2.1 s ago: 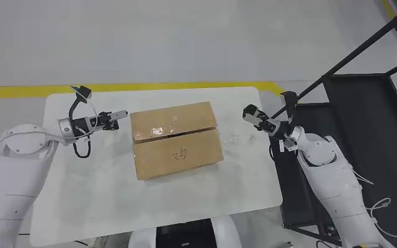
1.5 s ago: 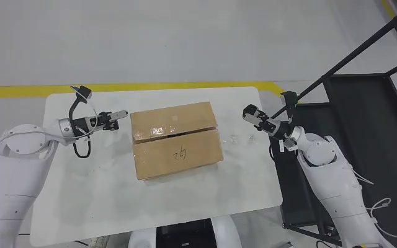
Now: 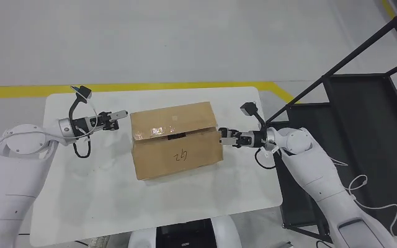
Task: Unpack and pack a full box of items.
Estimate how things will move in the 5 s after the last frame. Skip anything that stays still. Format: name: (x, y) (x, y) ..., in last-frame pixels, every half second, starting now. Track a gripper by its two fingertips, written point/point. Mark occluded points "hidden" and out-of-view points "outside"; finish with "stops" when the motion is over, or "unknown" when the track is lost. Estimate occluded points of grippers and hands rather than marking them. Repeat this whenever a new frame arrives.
robot's left gripper: (120, 120)/(126, 113) (120, 120)/(126, 113) (120, 120)/(126, 113) (120, 120)/(126, 113) (120, 120)/(126, 113) (120, 120)/(126, 113) (120, 120)/(126, 113) (120, 120)/(126, 113) (124, 122)/(130, 114) (132, 102)/(138, 101) (132, 94)/(143, 92)
robot's right gripper: (222, 142)/(217, 135) (224, 151)/(213, 145) (221, 182)/(212, 174) (216, 197)/(215, 187) (216, 187)/(217, 178) (220, 179)/(212, 174) (227, 139)/(215, 149) (215, 118)/(208, 133) (213, 91)/(200, 104) (197, 83)/(193, 93) (196, 87)/(193, 95)

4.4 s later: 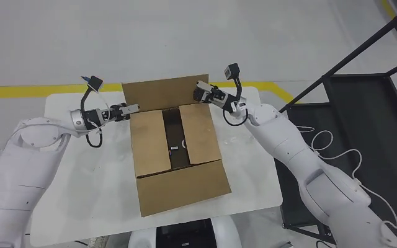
robot's left gripper: (132, 110)/(138, 108) (133, 93)/(142, 91) (137, 104)/(148, 99) (115, 87)/(120, 83) (97, 105)/(100, 101) (95, 107)/(95, 102) (86, 102)/(81, 98) (78, 100)/(65, 98) (102, 114)/(95, 106) (107, 134)/(109, 121) (124, 135)/(127, 123)
robot's right gripper: (199, 83)/(194, 93) (196, 86)/(193, 95) (207, 97)/(198, 101) (187, 146)/(188, 145) (163, 143)/(180, 140) (151, 153)/(159, 153) (125, 182)/(132, 171) (110, 198)/(126, 181) (108, 196)/(125, 179) (127, 170)/(134, 162) (173, 142)/(166, 143)

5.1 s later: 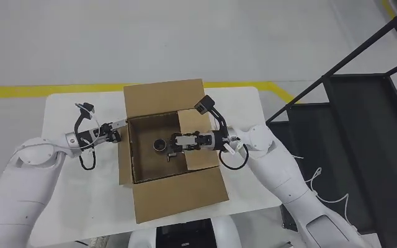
robot's left gripper: (122, 133)/(126, 122) (125, 121)/(127, 119) (162, 132)/(173, 135) (180, 133)/(193, 136) (195, 115)/(203, 118) (217, 114)/(223, 116) (217, 110)/(226, 112) (173, 92)/(181, 95) (127, 95)/(132, 98) (113, 101)/(117, 101) (100, 107)/(104, 104)
robot's right gripper: (178, 141)/(170, 143) (195, 133)/(185, 137) (219, 120)/(206, 126) (230, 122)/(216, 127) (239, 138)/(217, 140) (240, 145)/(220, 146) (230, 139)/(225, 145) (224, 142)/(223, 149) (218, 143)/(222, 151) (226, 128)/(222, 134) (181, 154)/(196, 140)

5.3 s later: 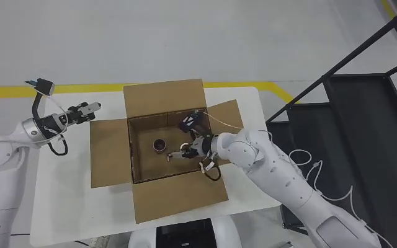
hollow metal cylinder: (159, 145) (159, 145) (159, 145) (159, 145) (159, 145) (159, 145) (155, 142) (168, 133) (198, 125) (228, 117) (241, 113)
robot's right gripper: (171, 157)/(193, 135) (169, 157)/(191, 134) (164, 160)/(186, 134) (151, 164)/(170, 134) (148, 162)/(168, 134) (149, 157)/(162, 140) (148, 144)/(157, 134) (167, 137)/(175, 126) (226, 117)/(237, 111) (235, 117)/(245, 112) (238, 115)/(248, 110)

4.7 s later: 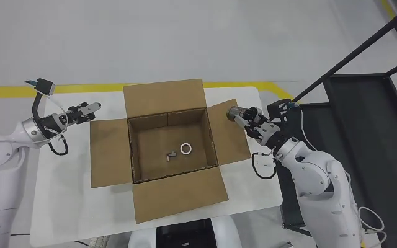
hollow metal cylinder: (238, 114) (253, 113) (272, 117) (264, 123) (258, 121) (255, 120) stops
robot's right gripper: (235, 117)/(245, 112) (251, 109)/(261, 106) (267, 121)/(279, 121) (256, 119)/(268, 118) (251, 117)/(263, 117) (249, 117)/(260, 118) (243, 113)/(269, 118) (253, 99)/(282, 106) (233, 93)/(262, 87) (177, 144)/(205, 113) (168, 157)/(195, 126)

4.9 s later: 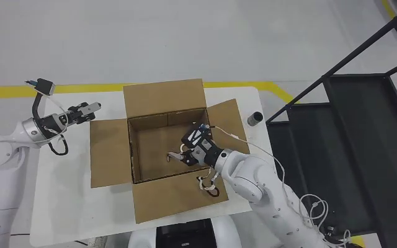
robot's right gripper: (168, 157)/(195, 126) (168, 157)/(195, 126) (163, 159)/(190, 135) (159, 154)/(185, 131) (159, 154)/(185, 132) (159, 154)/(185, 132) (160, 155)/(186, 133) (166, 153)/(194, 138) (172, 148)/(194, 140) (180, 148)/(196, 141) (182, 148)/(194, 143)

